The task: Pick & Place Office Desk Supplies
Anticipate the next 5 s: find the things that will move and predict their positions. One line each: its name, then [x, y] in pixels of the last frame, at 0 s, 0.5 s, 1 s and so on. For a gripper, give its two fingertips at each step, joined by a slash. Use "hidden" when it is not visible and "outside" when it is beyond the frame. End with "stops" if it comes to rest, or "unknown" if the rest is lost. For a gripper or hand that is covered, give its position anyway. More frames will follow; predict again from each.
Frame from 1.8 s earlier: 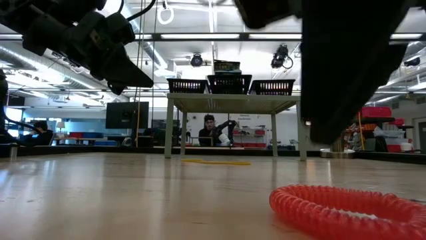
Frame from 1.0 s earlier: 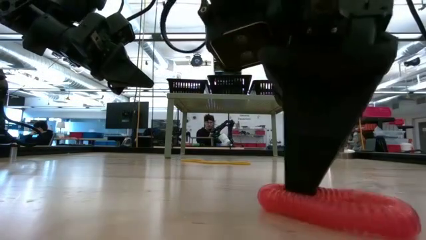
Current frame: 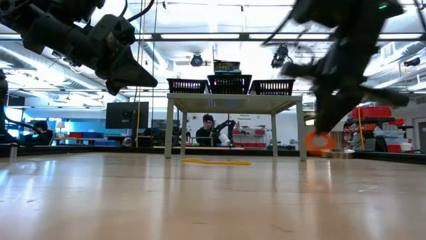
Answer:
red spiral hair tie: [319, 143] [301, 120] [283, 97] [268, 79] hidden hidden hidden hidden hidden hidden hidden
robot's left gripper: [156, 84]/[156, 84] [157, 85]/[157, 85] [156, 96]/[156, 96] [156, 97]/[156, 97] [156, 95]/[156, 95] [158, 110]/[158, 109] [198, 137]/[200, 136] [218, 157]/[222, 158] [233, 150]/[233, 150] [221, 136]/[221, 136] [198, 131]/[198, 131]
robot's right gripper: [314, 140]/[316, 141] [344, 76]/[345, 77] [297, 53]/[298, 53] [266, 75]/[268, 75] [263, 62]/[272, 66] [289, 46]/[290, 47] [308, 47]/[308, 48] [305, 43]/[305, 43] [311, 57]/[311, 57] [291, 99]/[293, 104] [247, 146]/[253, 149]

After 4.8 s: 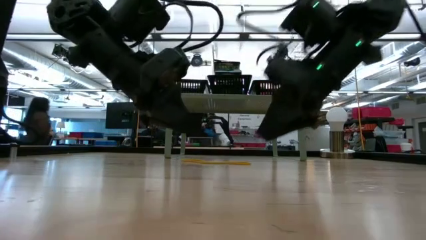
yellow rubber band: [216, 162] [216, 154] [217, 147] [218, 139] [215, 135] [216, 133] [188, 97] [186, 91] [185, 84] hidden hidden
robot's left gripper: [200, 132]/[200, 131] [195, 132]/[196, 132] [197, 130]/[197, 130] [205, 122]/[211, 119] [214, 117]/[218, 116] [213, 120]/[213, 120] [188, 79]/[188, 78] [186, 29]/[186, 29] [188, 54]/[188, 54] [186, 73]/[190, 72] [172, 63]/[180, 59]
robot's right gripper: [260, 129]/[265, 135] [239, 161]/[246, 163] [241, 155]/[241, 155] [235, 114]/[235, 115] [228, 104]/[228, 104] [225, 100]/[225, 100] [223, 98]/[229, 104] [226, 101]/[226, 102] stops

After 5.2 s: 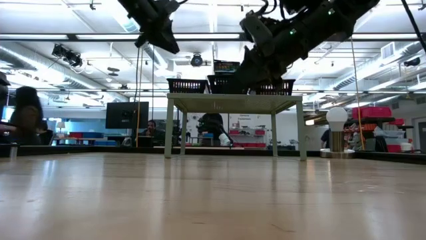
robot's left gripper: [174, 54]/[177, 52] [197, 74]/[197, 74] [191, 93]/[192, 93] [185, 92]/[185, 92] [190, 59]/[190, 59] [178, 60]/[178, 60] [144, 53]/[144, 52] [133, 37]/[133, 37] [130, 43]/[130, 42] [130, 48]/[130, 47] [122, 49]/[122, 48]
robot's right gripper: [225, 90]/[225, 90] [225, 77]/[225, 77] [225, 77]/[225, 78] [225, 78]/[225, 78] [233, 65]/[234, 65] [277, 56]/[277, 56] [325, 43]/[325, 43] [345, 29]/[345, 29] [340, 41]/[340, 43] [333, 40]/[332, 42] [327, 56]/[327, 57]

